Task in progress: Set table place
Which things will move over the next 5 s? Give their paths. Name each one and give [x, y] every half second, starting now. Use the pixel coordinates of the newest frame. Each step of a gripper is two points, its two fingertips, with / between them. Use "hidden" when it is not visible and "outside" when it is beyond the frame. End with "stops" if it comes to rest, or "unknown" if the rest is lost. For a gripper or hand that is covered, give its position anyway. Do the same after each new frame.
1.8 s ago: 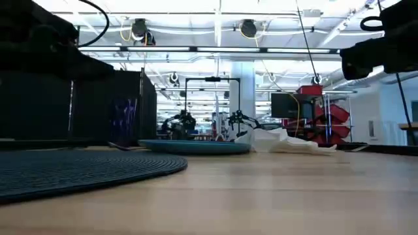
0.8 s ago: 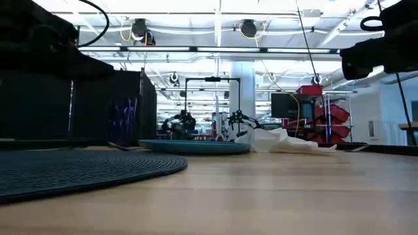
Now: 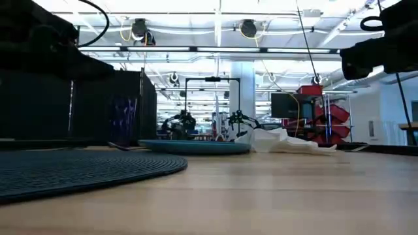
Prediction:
dark round woven placemat: [73, 171] [73, 171] [73, 171] [73, 171] [73, 171] [73, 171] [73, 171] [73, 171] [73, 171] [74, 171] [99, 184]
left gripper: [113, 68]/[113, 73] [114, 66]/[114, 71] [110, 32]/[111, 39] [117, 11]/[119, 17] [135, 11]/[135, 14] [142, 50]/[145, 49] [89, 81]/[93, 80] [68, 127]/[72, 127] [67, 143]/[70, 143] [69, 151]/[73, 150] [77, 154]/[81, 153]
right gripper: [341, 52]/[346, 78] [340, 49]/[345, 76] [340, 20]/[345, 60] [338, 1]/[345, 32] [334, 0]/[343, 2] [264, 4]/[268, 6] [242, 26]/[242, 35] [238, 17]/[236, 28] stops

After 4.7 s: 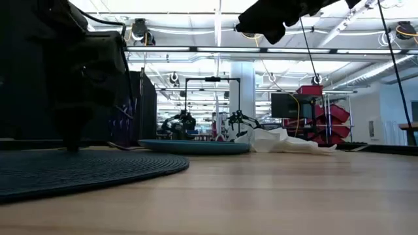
dark round woven placemat: [75, 171] [114, 192] [126, 195] [164, 170] [195, 155] [196, 181] [196, 196] stops
left gripper: [71, 152]/[75, 151] [81, 155]/[86, 155] [106, 151]/[111, 150] [116, 131]/[120, 129] [131, 119]/[135, 118] [165, 145]/[169, 143] [203, 155]/[207, 152] [209, 140]/[213, 137] [161, 123]/[163, 121] [141, 102]/[151, 101] [117, 94]/[155, 99]
right gripper: [239, 18]/[236, 29] [240, 18]/[236, 29] [239, 18]/[236, 29] [240, 19]/[237, 30] [241, 20]/[238, 31] [243, 20]/[242, 30] [249, 26]/[249, 35] [258, 36]/[258, 43] [258, 37]/[259, 44] [262, 43]/[262, 50] [263, 48]/[265, 54]

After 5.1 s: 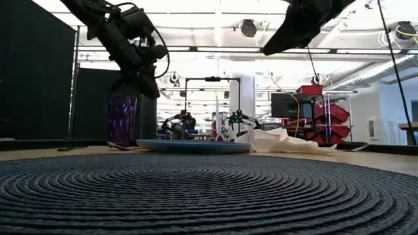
blue plate: [193, 146] [193, 146] [193, 146] [193, 146] [197, 144] [195, 144] [208, 97] [127, 67] [153, 158] [193, 176] [202, 191]
left gripper: [112, 93]/[155, 99] [114, 116]/[148, 119] [125, 137]/[150, 134] [133, 144]/[150, 140] [144, 148]/[154, 144] [151, 138]/[159, 135] [166, 87]/[176, 88] [125, 69]/[132, 63] [131, 90]/[135, 89] [155, 118]/[159, 117] [161, 122]/[167, 121]

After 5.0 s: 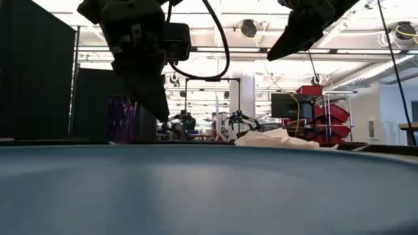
white cloth napkin: [280, 143] [280, 143] [280, 143] [280, 143] [280, 143] [280, 143] [280, 143] [280, 143] [279, 142] [280, 139] [264, 113]
left gripper: [161, 122]/[167, 121] [184, 99]/[189, 97] [200, 91]/[203, 89] [225, 88]/[228, 86] [244, 93]/[247, 90] [252, 107]/[255, 104] [252, 107]/[255, 104] [252, 108]/[255, 104] [252, 108]/[255, 105] [253, 106]/[255, 103] [246, 82]/[249, 78]
right gripper: [267, 57]/[269, 60] [264, 53]/[266, 57] [266, 59]/[269, 63] [278, 94]/[282, 97] [287, 112]/[297, 114] [287, 116]/[312, 115] [291, 121]/[344, 115] [284, 127]/[338, 126] [284, 131]/[331, 134] [287, 128]/[320, 135] [263, 69]/[271, 73]

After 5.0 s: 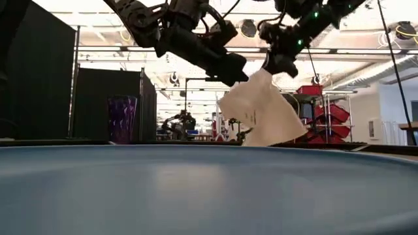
white cloth napkin: [264, 113] [264, 117] [258, 118] [254, 116] [250, 113] [242, 108] [241, 106] [240, 105] [237, 105] [233, 105] [228, 105]
left gripper: [246, 82]/[249, 78] [253, 69]/[255, 65] [253, 76]/[251, 42] [255, 77]/[251, 37] [258, 77]/[251, 36] [254, 78]/[252, 40] [253, 76]/[252, 39] [253, 73]/[253, 36] [253, 72]/[251, 33] [251, 76]/[242, 26] [248, 81]/[239, 19]
right gripper: [263, 69]/[271, 73] [264, 76]/[274, 81] [261, 79]/[269, 83] [260, 76]/[267, 81] [256, 72]/[262, 77] [249, 64]/[254, 68] [247, 62]/[251, 66] [246, 62]/[250, 66] [242, 61]/[247, 65] [237, 59]/[241, 63] [231, 57]/[236, 61]

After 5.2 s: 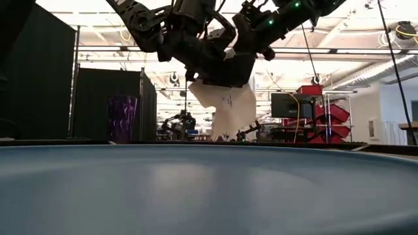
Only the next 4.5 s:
white cloth napkin: [227, 104] [223, 99] [253, 112] [239, 117] [238, 125] [238, 133] [238, 133] [237, 133] stops
left gripper: [247, 83]/[238, 16] [238, 79]/[246, 30] [195, 69]/[214, 48] [192, 66]/[211, 44] [200, 70]/[214, 45] [207, 75]/[217, 45] stops
right gripper: [229, 56]/[234, 60] [231, 55]/[235, 59] [253, 69]/[260, 74] [229, 59]/[234, 68] [250, 86]/[254, 92] [270, 112]/[274, 116] [270, 122]/[274, 126] [264, 127]/[268, 131] [259, 127]/[263, 130] [253, 119]/[257, 122]

